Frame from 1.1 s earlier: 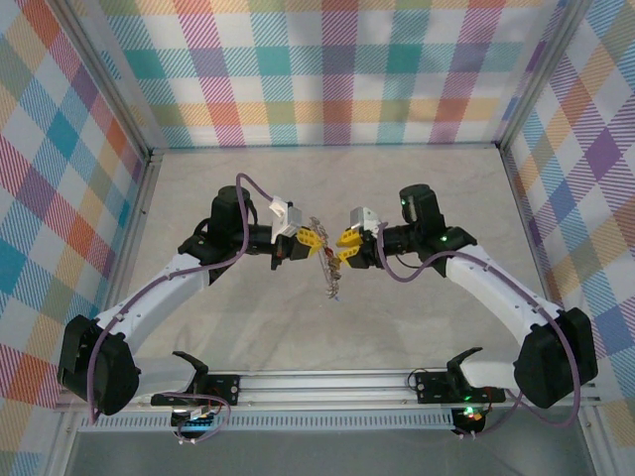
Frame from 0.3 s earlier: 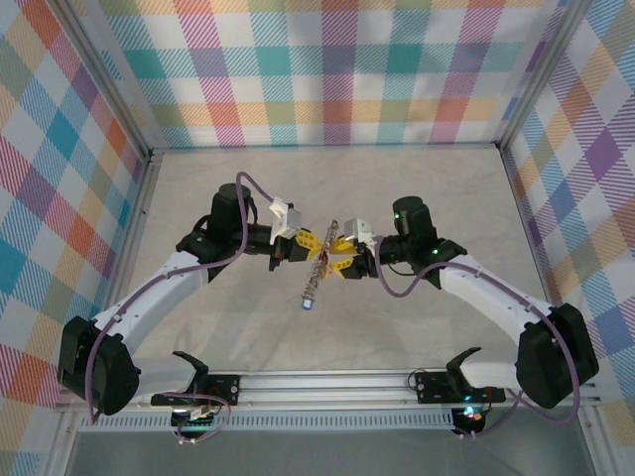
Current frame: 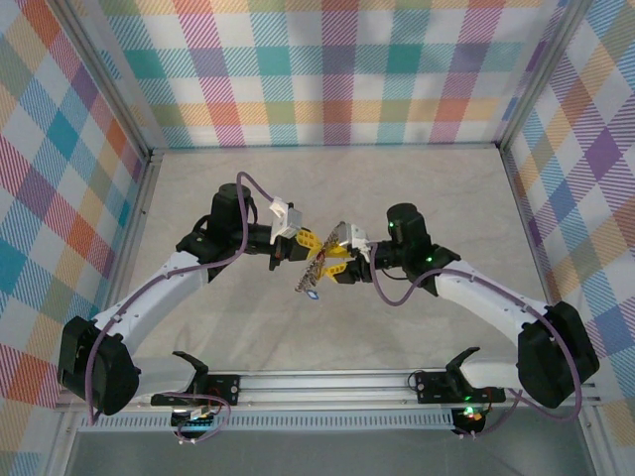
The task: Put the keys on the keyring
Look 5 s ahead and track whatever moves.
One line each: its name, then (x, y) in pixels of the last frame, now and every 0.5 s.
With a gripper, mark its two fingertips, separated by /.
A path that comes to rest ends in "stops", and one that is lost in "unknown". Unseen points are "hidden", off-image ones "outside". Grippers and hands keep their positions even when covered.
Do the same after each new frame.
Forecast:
key with blue tag: (312, 294) (314, 296) (320, 301) (310, 290) (305, 289) (302, 285) (310, 290) (310, 295) (316, 299) stops
key with solid red tag: (322, 258) (321, 255) (324, 250) (322, 249) (319, 249) (321, 246) (325, 245) (326, 246) (326, 249) hidden hidden
robot's left gripper: (321, 247)/(321, 247) (321, 245)/(321, 245) (321, 243)/(321, 243) (320, 240)/(320, 241) (320, 239)/(320, 239) (319, 238)/(319, 238) (319, 238)/(319, 238) (316, 244)/(316, 244) (314, 247)/(314, 248) (312, 246)/(313, 251) (282, 226)/(294, 238)
robot's right gripper: (324, 271)/(324, 256) (322, 265)/(324, 253) (326, 253)/(328, 248) (325, 257)/(328, 248) (321, 258)/(326, 242) (319, 254)/(325, 241) (326, 248)/(327, 247) (327, 247)/(327, 246) (325, 243)/(325, 242) (339, 237)/(338, 237) (349, 206)/(348, 205)

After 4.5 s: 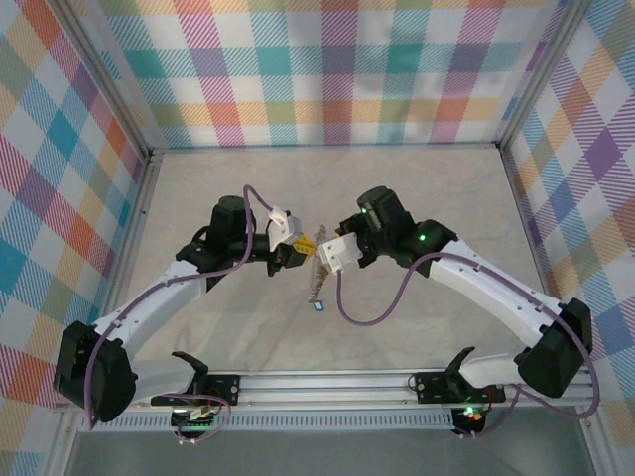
large metal keyring: (320, 264) (316, 263) (311, 263) (304, 266) (289, 284) (295, 291) (316, 288) (324, 288) stops
key with blue tag: (317, 304) (318, 302) (319, 300) (316, 300) (296, 306) (298, 317) (305, 322) stops
key with red-and-white tag: hidden hidden hidden (282, 252) (266, 271) (268, 282) (283, 278) (289, 277) stops
key with solid red tag: hidden hidden hidden hidden hidden hidden (344, 274) (350, 275) (356, 277) stops
robot's left gripper: (312, 246)/(313, 251) (280, 225)/(293, 237) (190, 239)/(226, 231) (172, 246)/(207, 231) (173, 246)/(208, 232) (174, 247)/(210, 235) (180, 250)/(215, 239) (182, 251)/(217, 240) (184, 252)/(219, 243) (190, 242)/(225, 239) (204, 245)/(237, 245)
robot's right gripper: (339, 237)/(339, 236) (349, 205)/(348, 205) (347, 198)/(346, 198) (309, 244)/(309, 243) (286, 264)/(286, 263) (309, 269)/(308, 269) (341, 269)/(341, 269) (360, 277)/(361, 274) (374, 280)/(377, 268) (394, 236)/(426, 219) (417, 241)/(450, 239)

